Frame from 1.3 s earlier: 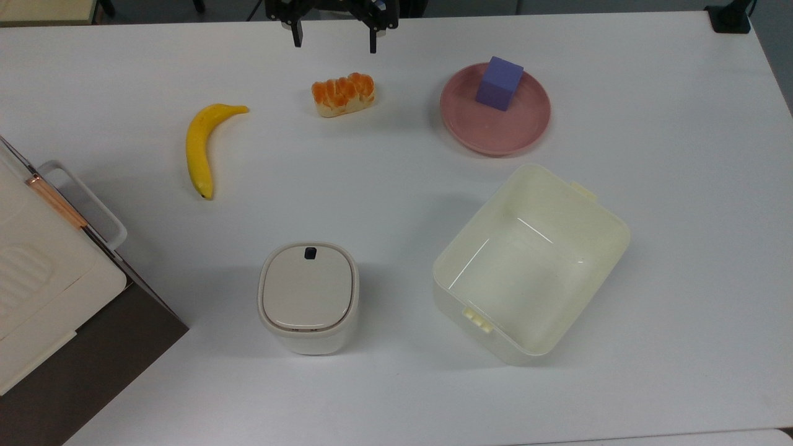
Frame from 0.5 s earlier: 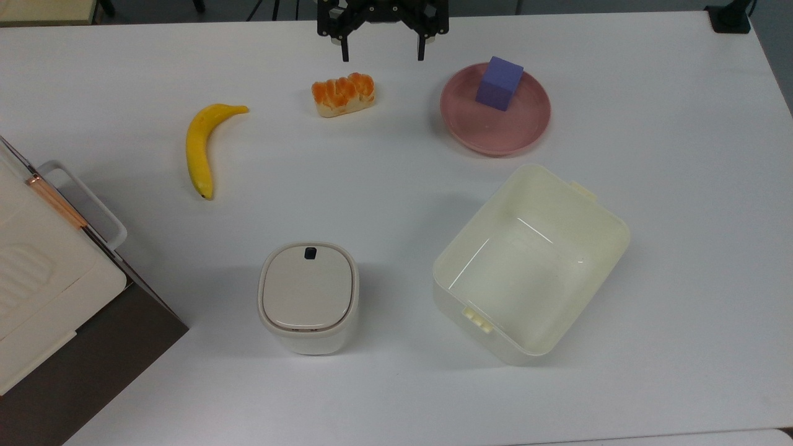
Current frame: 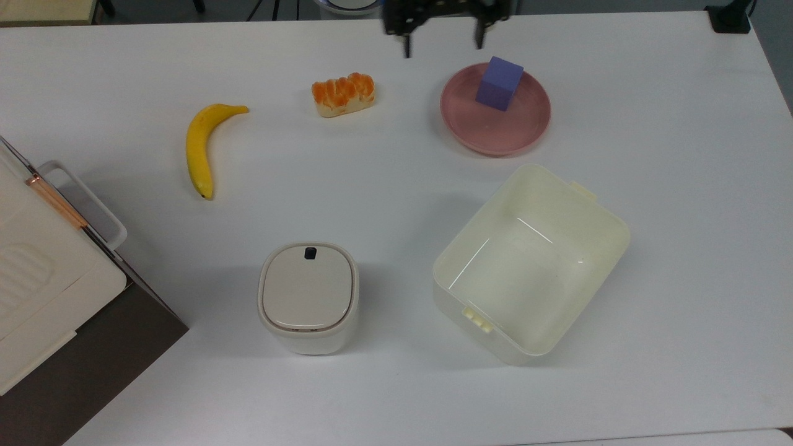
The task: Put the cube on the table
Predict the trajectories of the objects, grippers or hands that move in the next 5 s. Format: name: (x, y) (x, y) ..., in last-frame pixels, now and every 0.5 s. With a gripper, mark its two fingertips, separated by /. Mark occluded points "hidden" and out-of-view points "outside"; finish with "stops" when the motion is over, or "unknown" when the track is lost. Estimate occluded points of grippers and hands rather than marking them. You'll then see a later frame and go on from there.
purple cube: (499, 83) (499, 83) (499, 83) (499, 83) (498, 87) (493, 80) (446, 108) (381, 150) (355, 173) (347, 185) (347, 185)
gripper: (414, 50)/(479, 41) (481, 41)/(534, 24) (485, 49)/(517, 18) (485, 71)/(512, 39) (482, 96)/(503, 70) (481, 85)/(496, 66) (436, 98)/(460, 84) (362, 146)/(394, 141) (326, 157)/(380, 152) (302, 131)/(364, 133) (290, 48)/(357, 57)

